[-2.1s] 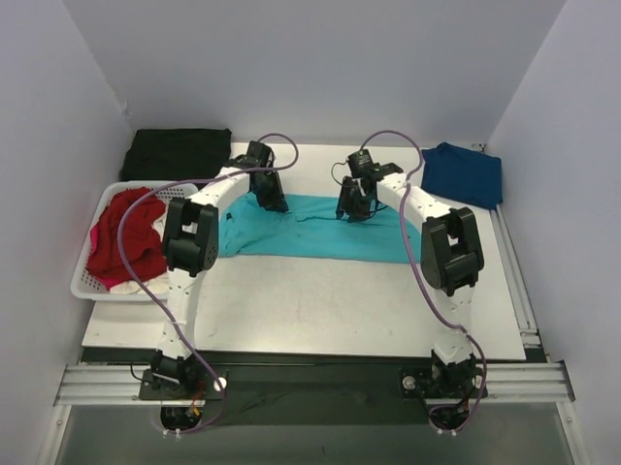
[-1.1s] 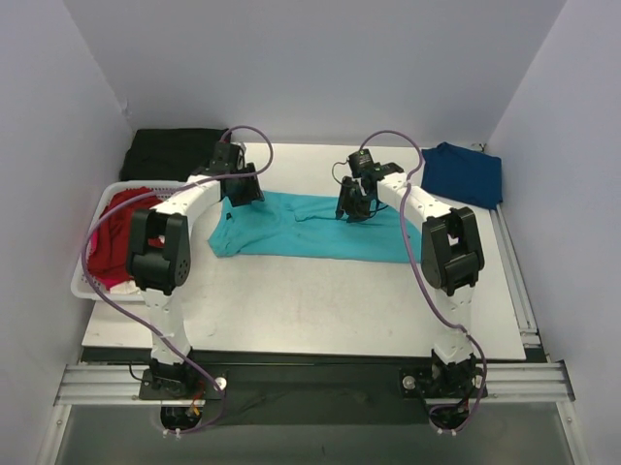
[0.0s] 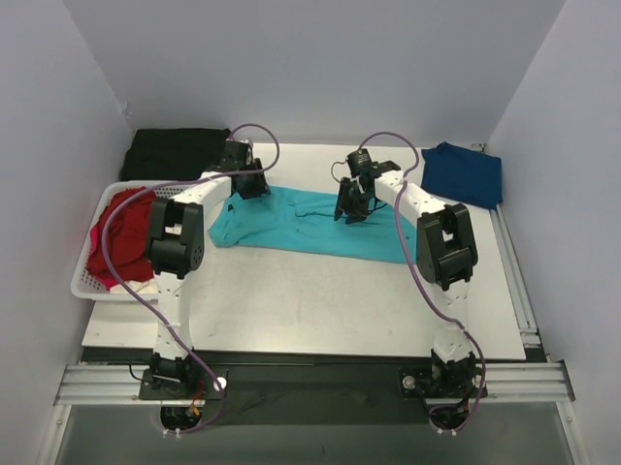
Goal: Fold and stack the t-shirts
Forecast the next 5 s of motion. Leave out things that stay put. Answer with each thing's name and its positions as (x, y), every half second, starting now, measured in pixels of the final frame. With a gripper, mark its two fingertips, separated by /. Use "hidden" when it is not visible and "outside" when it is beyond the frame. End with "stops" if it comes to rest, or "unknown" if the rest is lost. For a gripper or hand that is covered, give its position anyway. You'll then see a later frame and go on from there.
robot's left gripper: (261, 194)/(270, 192) (253, 189)/(262, 186) (247, 183)/(256, 180) (246, 196)/(253, 194) (249, 194)/(249, 194) (246, 180)/(247, 180) (229, 192)/(244, 186) (235, 210)/(250, 203) (233, 216)/(247, 208) (229, 218)/(244, 210) (227, 219)/(242, 211)
robot's right gripper: (336, 219)/(346, 222) (335, 217)/(345, 220) (334, 217)/(344, 220) (334, 218)/(344, 221) (334, 218)/(344, 221) (333, 219)/(343, 222) (332, 216)/(342, 219) (303, 204)/(312, 205) (286, 199)/(295, 199) (284, 199)/(291, 199) (287, 200)/(289, 200)

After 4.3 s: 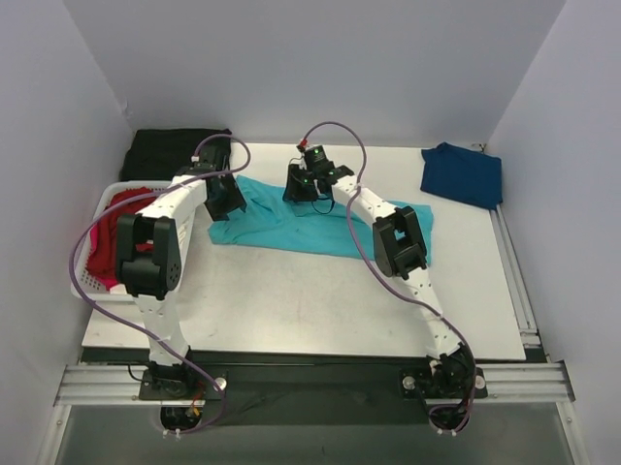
robot's left gripper: (229, 218)/(244, 210) (227, 219)/(242, 211) (227, 220)/(242, 212) (227, 222)/(242, 214) (226, 227)/(241, 219) (221, 227)/(236, 220) (233, 229)/(249, 223) (229, 220)/(244, 215) (232, 208)/(246, 203) (242, 196)/(257, 190) (255, 182)/(270, 175)
robot's right gripper: (283, 199)/(293, 200) (286, 199)/(288, 200) (291, 199)/(293, 199) (295, 190)/(297, 190) (302, 194)/(304, 194) (310, 195)/(323, 196) (368, 195)/(382, 198) (379, 229)/(392, 232) (385, 251)/(397, 253) (378, 272)/(389, 273) (358, 296)/(368, 295)

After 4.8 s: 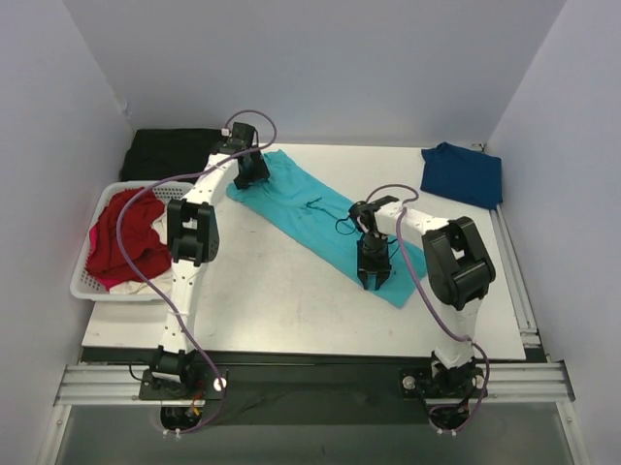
turquoise t-shirt: (322, 225) (327, 232) (329, 235) (330, 236) (333, 236) (337, 236) (339, 231) (328, 230) (322, 232) stops
robot's left gripper: (250, 187)/(265, 180) (265, 176)/(279, 168) (281, 164)/(294, 157) (268, 158)/(284, 152) (276, 199)/(292, 194) (271, 194)/(287, 188) (292, 170)/(305, 163) (273, 155)/(288, 148) (241, 173)/(260, 167) (246, 222)/(267, 217) (263, 298)/(284, 291)
robot's right gripper: (366, 288)/(376, 288) (340, 311)/(348, 310) (325, 301)/(332, 298) (337, 233)/(348, 232) (353, 250)/(364, 249) (356, 262)/(368, 260) (340, 295)/(351, 290) (312, 305)/(322, 299) (290, 308)/(299, 302) (355, 255)/(387, 254) (375, 296)/(398, 301)

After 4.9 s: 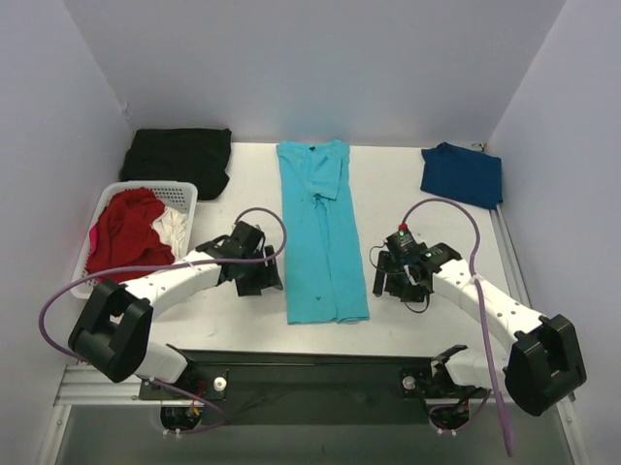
turquoise t-shirt: (321, 232) (321, 232) (321, 232) (320, 235) (316, 246) (313, 252) (314, 228) (312, 219) (311, 209) stops
robot's left gripper: (261, 292)/(282, 286) (279, 304)/(295, 295) (287, 312)/(295, 307) (296, 318)/(296, 318) (274, 330)/(274, 330) (266, 333)/(266, 333) (278, 273)/(278, 273) (277, 224)/(277, 224) (281, 202)/(281, 202) (279, 186)/(290, 181) (283, 175)/(293, 172)
robot's right gripper: (377, 294)/(401, 299) (363, 305)/(379, 310) (357, 309)/(370, 313) (359, 314)/(361, 315) (359, 332)/(361, 333) (355, 335)/(358, 335) (348, 274)/(351, 274) (344, 234)/(347, 234) (342, 212)/(345, 212) (342, 197)/(354, 201) (328, 207)/(341, 209)

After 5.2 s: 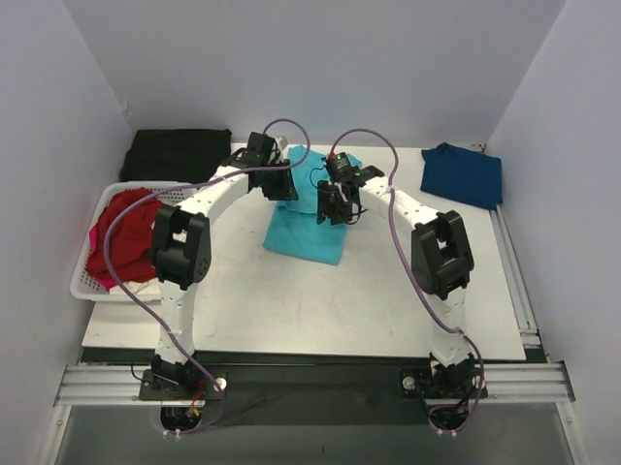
robot's left gripper: (291, 198)/(297, 197) (289, 220)/(296, 219) (290, 201)/(296, 199) (302, 177)/(308, 174) (303, 168)/(309, 165) (285, 188)/(292, 186) (271, 229)/(279, 227) (261, 237)/(269, 236) (258, 240)/(265, 238) (262, 238)/(268, 236) (265, 241)/(265, 241)
robot's right gripper: (319, 221)/(332, 222) (317, 221)/(327, 222) (334, 195)/(344, 197) (340, 203)/(349, 205) (334, 211)/(343, 213) (327, 209)/(335, 211) (336, 190)/(344, 192) (349, 226)/(357, 228) (335, 248)/(346, 250) (326, 255)/(336, 258) (328, 261)/(330, 261)

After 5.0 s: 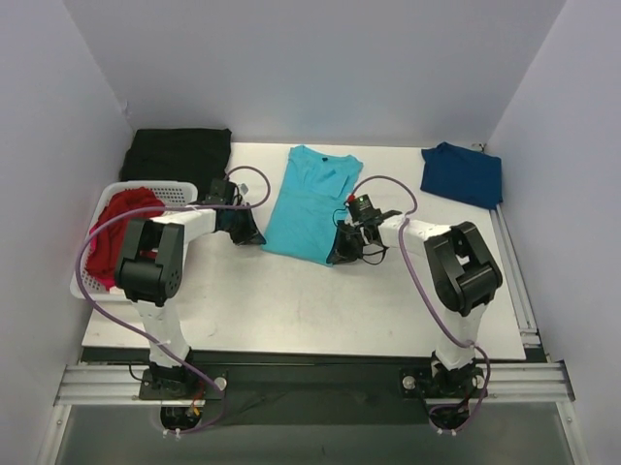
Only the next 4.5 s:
turquoise t-shirt: (310, 205) (305, 231) (307, 256) (308, 267) (306, 265) (305, 264) (304, 266) (304, 263) stops
robot's left gripper: (264, 242)/(264, 242) (261, 281)/(261, 281) (262, 302)/(262, 302) (254, 300)/(254, 300) (249, 290)/(249, 290) (247, 284)/(247, 284) (249, 278)/(249, 278) (255, 236)/(255, 236) (258, 227)/(268, 223) (252, 197)/(264, 193)
robot's right gripper: (328, 262)/(331, 262) (342, 285)/(345, 286) (352, 306)/(355, 306) (353, 307)/(356, 307) (352, 296)/(354, 296) (353, 298)/(355, 298) (349, 291)/(352, 291) (347, 245)/(350, 246) (339, 216)/(348, 219) (347, 243)/(368, 246)

